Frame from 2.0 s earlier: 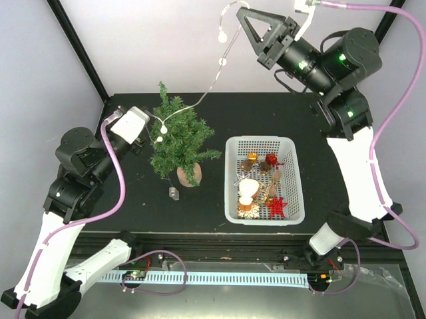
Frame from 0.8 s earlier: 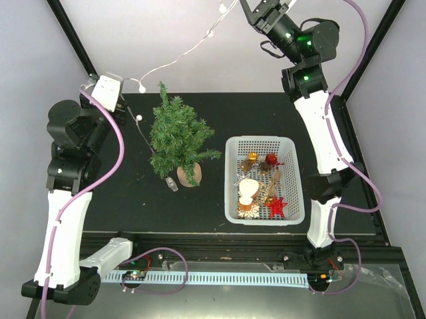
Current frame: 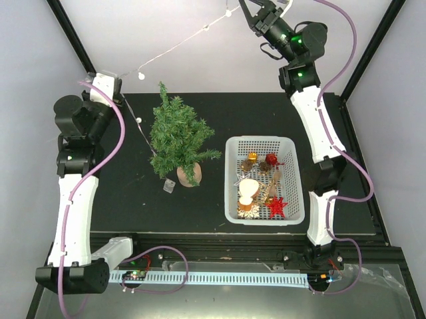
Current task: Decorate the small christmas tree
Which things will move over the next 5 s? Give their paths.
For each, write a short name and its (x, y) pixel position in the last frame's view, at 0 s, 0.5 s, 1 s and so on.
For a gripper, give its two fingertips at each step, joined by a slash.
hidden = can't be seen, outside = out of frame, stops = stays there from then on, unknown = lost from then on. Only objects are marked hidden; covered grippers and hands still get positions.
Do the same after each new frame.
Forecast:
white bulb string lights: (158, 72) (158, 74) (162, 80) (166, 85) (171, 90) (181, 96) (187, 101) (189, 103) (190, 106) (194, 113) (199, 123)
robot's left gripper: (118, 81)/(118, 81) (127, 85)/(127, 85) (136, 87)/(136, 87) (145, 87)/(145, 87) (151, 89)/(151, 89) (163, 94)/(163, 94) (172, 97)/(172, 97) (166, 96)/(179, 106) (150, 92)/(167, 101) (158, 90)/(171, 102) (149, 88)/(166, 101)
robot's right gripper: outside (243, 10)/(243, 10) (251, 35)/(252, 35) (257, 47)/(257, 47) (264, 66)/(264, 66) (274, 77)/(274, 77) (286, 92)/(286, 92) (290, 98)/(290, 98) (285, 100)/(285, 100) (284, 103)/(284, 103) (280, 104)/(280, 104)

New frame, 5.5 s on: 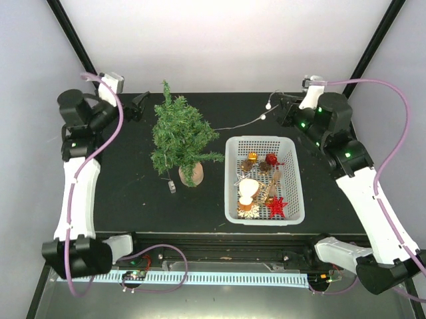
white bulb string lights: (204, 132) (201, 132) (189, 136) (183, 138) (182, 137) (182, 134) (180, 131) (172, 129) (165, 132) stops
robot's left gripper: (123, 79)/(148, 93) (130, 84)/(153, 108) (163, 112)/(171, 150) (207, 135)/(209, 157) (206, 118)/(212, 132) (205, 119)/(206, 119) (177, 107)/(178, 108) (150, 105)/(150, 106) (129, 109)/(129, 109) (120, 106)/(121, 107) (115, 103)/(115, 104)
robot's right gripper: (279, 96)/(279, 96) (274, 94)/(274, 94) (238, 125)/(238, 125) (221, 134)/(221, 134) (216, 134)/(216, 134) (215, 134)/(215, 134) (200, 129)/(200, 129) (173, 132)/(173, 132) (159, 137)/(161, 135) (180, 130)/(192, 120) (204, 123)/(218, 114)

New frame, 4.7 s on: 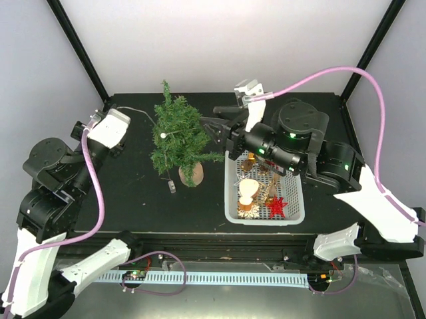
robot's left gripper: (118, 106)/(118, 106) (115, 99)/(115, 99) (130, 88)/(130, 88) (137, 81)/(137, 81) (155, 85)/(156, 87) (141, 82)/(164, 98) (134, 89)/(156, 106) (153, 73)/(164, 91) (163, 89)/(168, 106) (165, 80)/(170, 97) (173, 90)/(176, 108)
robot's right gripper: (200, 120)/(214, 111) (210, 125)/(224, 116) (228, 118)/(243, 110) (230, 101)/(244, 96) (225, 96)/(238, 93) (226, 99)/(239, 95) (228, 104)/(241, 100) (228, 110)/(240, 105) (227, 110)/(239, 106) (219, 112)/(231, 108) (218, 113)/(230, 109)

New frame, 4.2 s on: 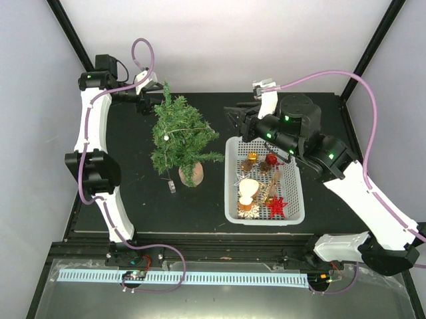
robot's left gripper: (163, 88)/(168, 105) (168, 78)/(174, 95) (166, 86)/(170, 105) (162, 83)/(165, 101) (152, 87)/(157, 102) (161, 78)/(164, 97) (146, 85)/(157, 95) (125, 117)/(138, 121) (130, 127)/(144, 135) (140, 128)/(154, 135) (143, 129)/(156, 136)
robot's right gripper: (225, 110)/(237, 106) (219, 113)/(230, 109) (217, 113)/(229, 109) (217, 113)/(228, 109) (217, 116)/(228, 112) (217, 116)/(228, 112) (223, 119)/(235, 115) (238, 154)/(252, 152) (257, 174)/(271, 178) (271, 167)/(282, 172) (267, 158)/(278, 161)

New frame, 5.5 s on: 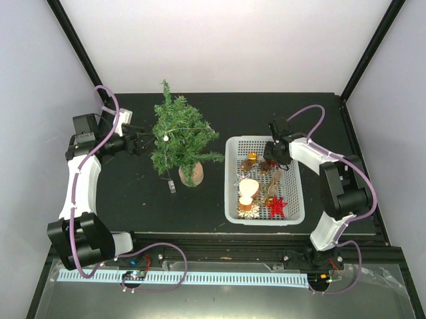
red gift box ornament: (271, 160) (270, 160) (273, 154) (247, 134) (224, 118) (203, 113) (193, 119) stops
robot's right gripper: (268, 155)/(277, 158) (268, 156)/(273, 158) (272, 150)/(277, 152) (249, 127)/(254, 128) (225, 116)/(230, 116) (203, 110)/(208, 110) (195, 117)/(200, 118) (192, 120)/(197, 121) (192, 121)/(198, 122) (193, 121)/(202, 121) (198, 118)/(206, 118)

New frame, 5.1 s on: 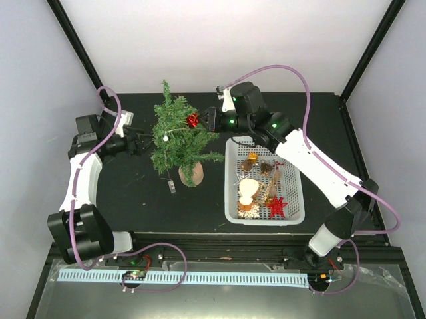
robot's left gripper: (144, 132)/(157, 138) (143, 132)/(157, 139) (143, 132)/(156, 139) (135, 130)/(152, 136) (134, 129)/(151, 135) (134, 129)/(151, 135) (123, 127)/(143, 133) (114, 123)/(136, 131) (121, 127)/(140, 134) stops
robot's right gripper: (199, 118)/(205, 119) (195, 122)/(201, 123) (202, 115)/(209, 116) (241, 142)/(249, 144) (256, 154)/(262, 156) (252, 154)/(257, 156) (257, 155)/(257, 155) (254, 156)/(261, 160) (252, 154)/(259, 158) (247, 156)/(252, 158) (249, 156)/(250, 156)

